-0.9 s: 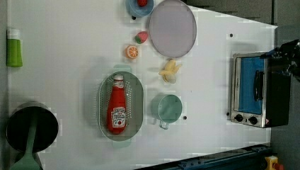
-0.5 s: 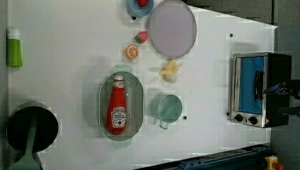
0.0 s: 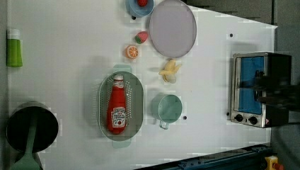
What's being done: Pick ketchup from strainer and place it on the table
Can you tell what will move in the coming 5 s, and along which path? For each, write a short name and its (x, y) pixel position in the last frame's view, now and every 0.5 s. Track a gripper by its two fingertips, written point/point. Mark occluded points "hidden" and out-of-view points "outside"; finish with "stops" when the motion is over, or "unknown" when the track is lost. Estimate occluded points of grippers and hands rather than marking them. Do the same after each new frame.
red ketchup bottle: (117, 106) (117, 106) (117, 106) (117, 106) (117, 105) (118, 103) (116, 105) (126, 110) (150, 89) (196, 56) (234, 52)
black robot gripper: (240, 85)/(258, 100) (173, 106)/(192, 116) (126, 116)/(145, 130) (110, 119)/(129, 127) (106, 117)/(126, 119) (107, 109)/(126, 111) (106, 112)/(121, 113) (114, 117)/(128, 120) (136, 94)/(151, 99) (185, 58)/(200, 67) (225, 52)/(238, 60)

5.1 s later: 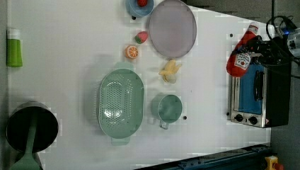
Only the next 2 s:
red ketchup bottle: (242, 52) (231, 64) (212, 75) (202, 77) (196, 77)
black robot gripper: (234, 52)/(247, 59) (223, 65)/(236, 71) (205, 77)/(217, 82) (200, 76)/(213, 84) (197, 76)/(210, 85)

